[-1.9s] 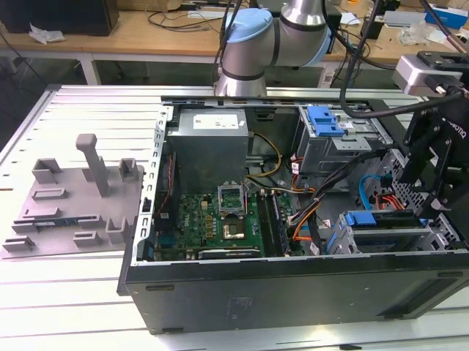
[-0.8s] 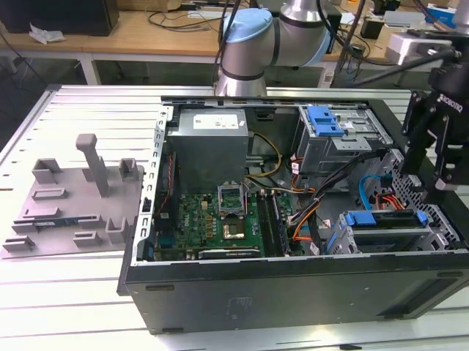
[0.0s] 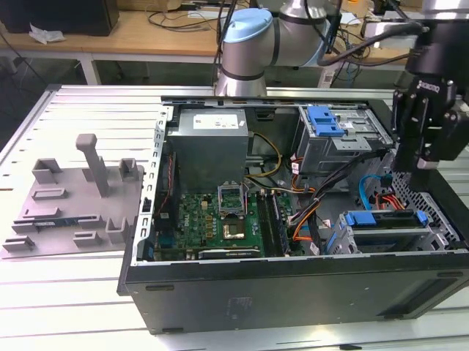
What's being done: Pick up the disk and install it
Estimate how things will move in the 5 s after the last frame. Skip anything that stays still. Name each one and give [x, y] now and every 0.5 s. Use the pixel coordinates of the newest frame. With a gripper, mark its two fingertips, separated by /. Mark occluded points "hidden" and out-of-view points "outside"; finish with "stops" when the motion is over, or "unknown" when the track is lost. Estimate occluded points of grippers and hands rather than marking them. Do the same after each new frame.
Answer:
gripper: [399, 170]/[413, 183] [389, 170]/[402, 182] [384, 173]/[396, 185] [382, 176]/[391, 184] [382, 176]/[391, 184] [381, 176]/[390, 184] [382, 178]/[386, 182] [383, 180]/[385, 182] [383, 180]/[385, 182] [380, 181]/[382, 183] [382, 185]/[384, 187]

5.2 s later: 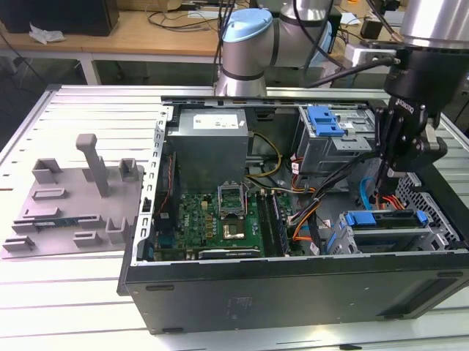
gripper: [382, 185]/[384, 188] [387, 188]/[389, 191] [386, 189]/[388, 192] [388, 193]/[389, 196] [387, 193]/[388, 196] [387, 193]/[389, 197] [388, 195]/[390, 199] [389, 198]/[391, 202] [389, 201]/[391, 205] stops

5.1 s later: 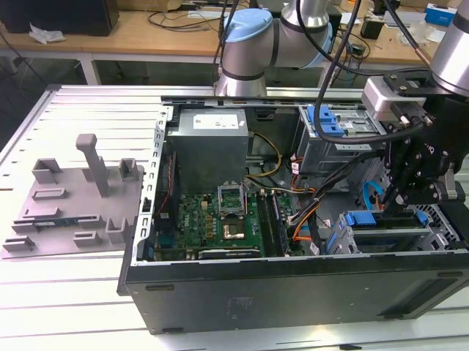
gripper: [388, 203]/[390, 206] [388, 203]/[390, 207] [388, 203]/[390, 207] [389, 204]/[390, 207] [389, 204]/[391, 208] [389, 205]/[391, 209] [389, 206]/[391, 209] [389, 206]/[391, 210] [388, 208]/[390, 212] [386, 206]/[390, 214] [391, 192]/[401, 208]

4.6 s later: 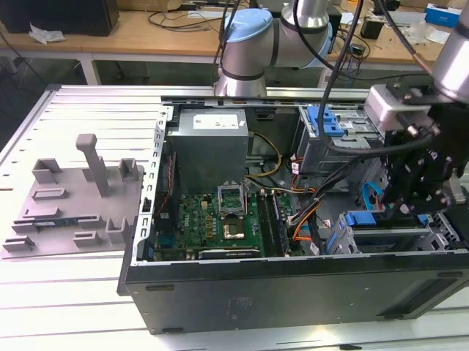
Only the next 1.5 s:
gripper: [387, 203]/[393, 214] [392, 191]/[402, 207] [398, 194]/[400, 197] [399, 195]/[399, 195]

